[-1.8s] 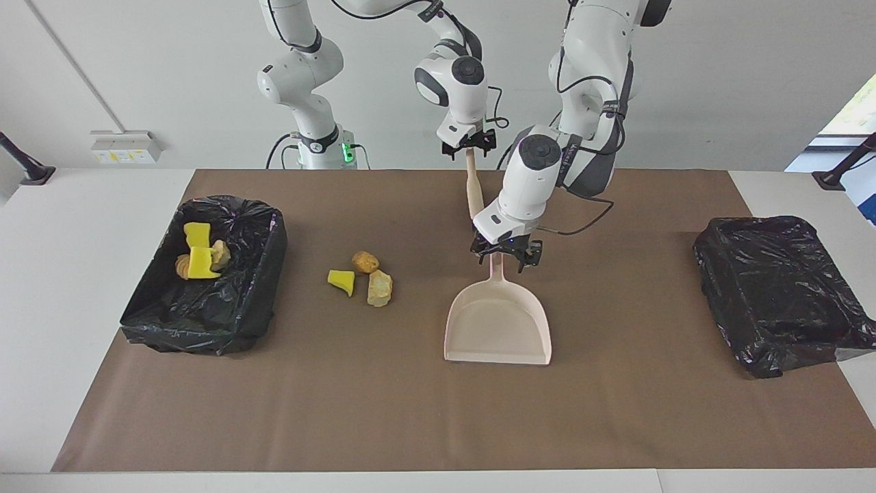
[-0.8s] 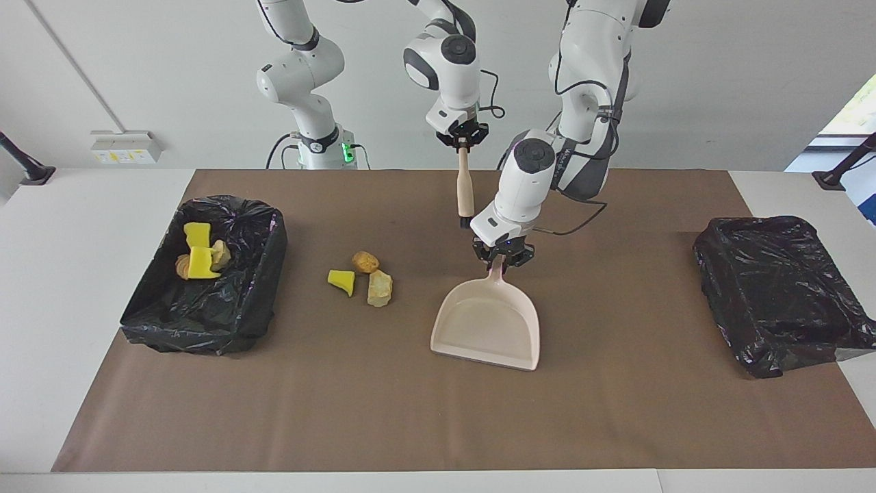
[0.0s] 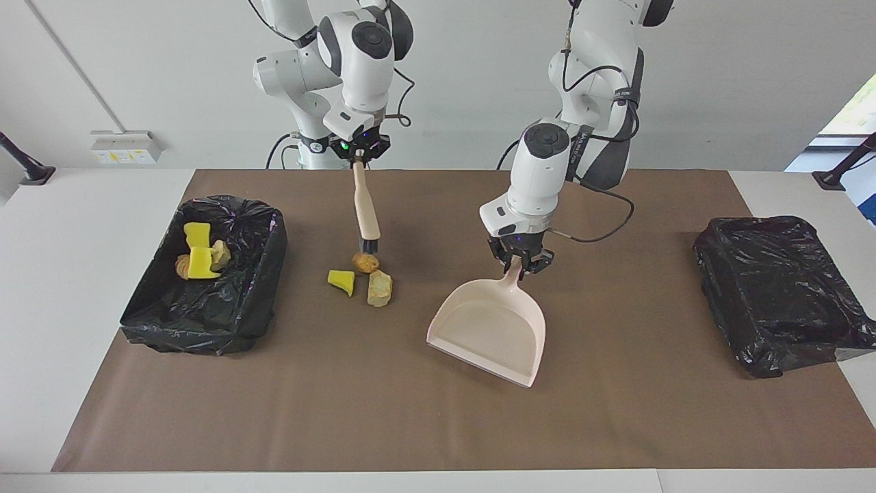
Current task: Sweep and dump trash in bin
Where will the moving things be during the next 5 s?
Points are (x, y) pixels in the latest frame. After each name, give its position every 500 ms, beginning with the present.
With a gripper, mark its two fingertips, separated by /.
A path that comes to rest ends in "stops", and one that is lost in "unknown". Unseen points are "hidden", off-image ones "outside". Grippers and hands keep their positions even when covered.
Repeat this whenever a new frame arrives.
beige hand brush: (365, 205) (311, 251) (326, 264) (366, 260) (410, 251) (429, 233) (406, 221) (414, 231) (425, 234) (415, 223) (396, 210)
pale pink dustpan: (490, 325) (473, 305) (463, 286) (464, 280) (465, 274) (465, 269) (468, 268) (471, 266) (481, 270) (498, 277) (539, 281)
yellow sponge piece: (342, 281) (342, 281) (347, 281) (384, 277) (429, 271) (448, 263) (446, 271) (445, 270) (451, 274) (466, 280) (506, 284)
brown bread roll: (365, 262) (365, 262) (366, 262) (389, 257) (408, 244) (417, 250) (429, 251) (434, 248) (446, 249) (464, 253) (501, 255)
croissant piece: (379, 288) (379, 288) (379, 288) (401, 289) (437, 288) (454, 285) (460, 283) (462, 282) (470, 285) (485, 290) (526, 295)
robot's left gripper: (508, 272)/(521, 277) (513, 267)/(522, 277) (505, 258)/(511, 268) (506, 252)/(511, 262) (507, 251)/(511, 261) (507, 250)/(510, 260) (514, 252)/(516, 262) (515, 251)/(517, 262) (525, 255)/(526, 266) (539, 264)/(541, 275) (583, 272)/(585, 283)
robot's right gripper: (354, 166)/(364, 166) (298, 207)/(309, 207) (313, 223)/(323, 222) (356, 219)/(366, 218) (401, 210)/(411, 208) (424, 192)/(433, 189) (379, 175)/(389, 173) (389, 196)/(398, 195) (421, 195)/(431, 194) (400, 176)/(411, 174) (381, 166)/(391, 166)

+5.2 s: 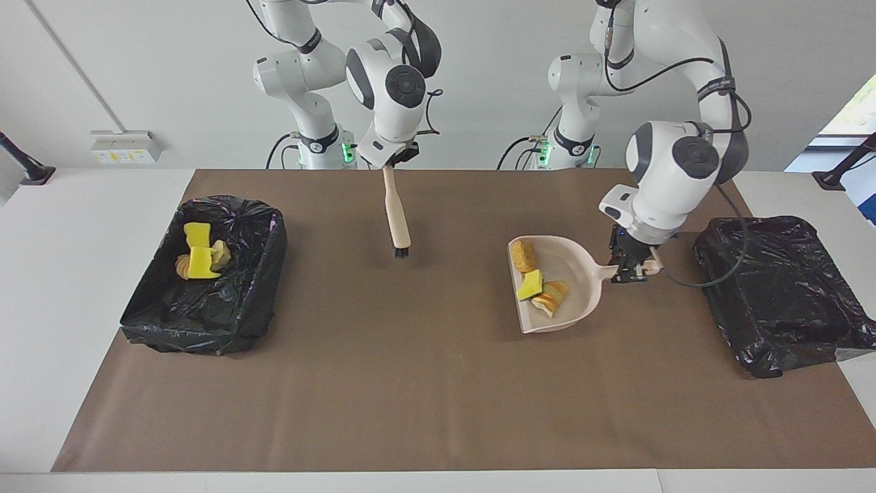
beige hand brush: (396, 208) (412, 211) (458, 215) stops
pale pink dustpan: (564, 282) (704, 260) (779, 245) (828, 261) (856, 264) (869, 257) (863, 257) (784, 270) (672, 294) (557, 320) (498, 333)
yellow sponge piece: (530, 285) (678, 263) (753, 241) (803, 258) (816, 263) (794, 267) (798, 288) (802, 294) stops
brown bread roll: (523, 256) (658, 234) (747, 218) (803, 235) (824, 236) (797, 242) (777, 242) hidden hidden (773, 241) (773, 241)
croissant piece: (550, 297) (699, 277) (779, 260) (831, 274) (846, 276) (814, 297) (783, 311) (776, 314) stops
robot's left gripper: (617, 268)/(621, 280) (762, 240)/(771, 252) (838, 228)/(848, 239) outside outside outside outside (871, 228)/outside (699, 240)/(711, 252) (568, 264)/(582, 270) (493, 279)/(507, 281)
robot's right gripper: (381, 166)/(391, 165) (408, 170)/(417, 170) (453, 178)/(462, 177) (448, 180)/(457, 180) (447, 184)/(460, 184) (440, 182)/(473, 182) (392, 191)/(430, 196) (311, 202)/(354, 205) (222, 168)/(272, 170) (191, 143)/(240, 146) (191, 143)/(240, 145)

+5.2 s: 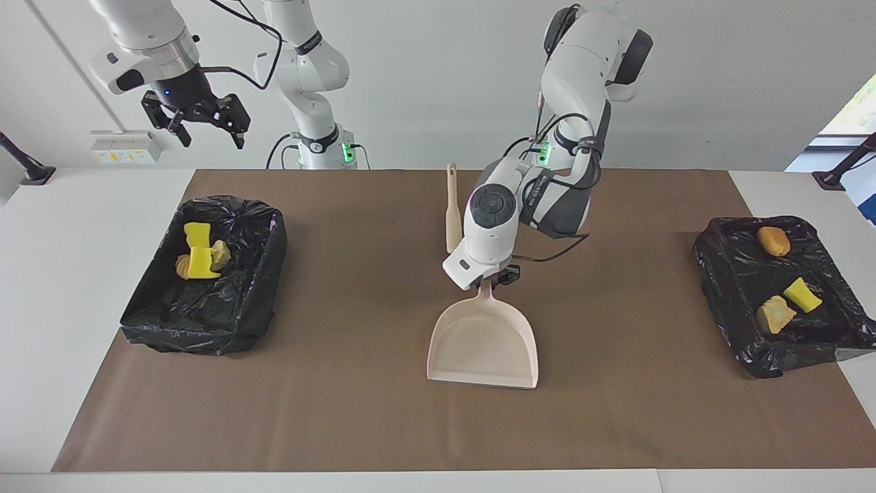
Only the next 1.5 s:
robot's left gripper: (480, 285)/(493, 286) (483, 291)/(508, 292) (566, 255)/(612, 260) (623, 177)/(673, 181)

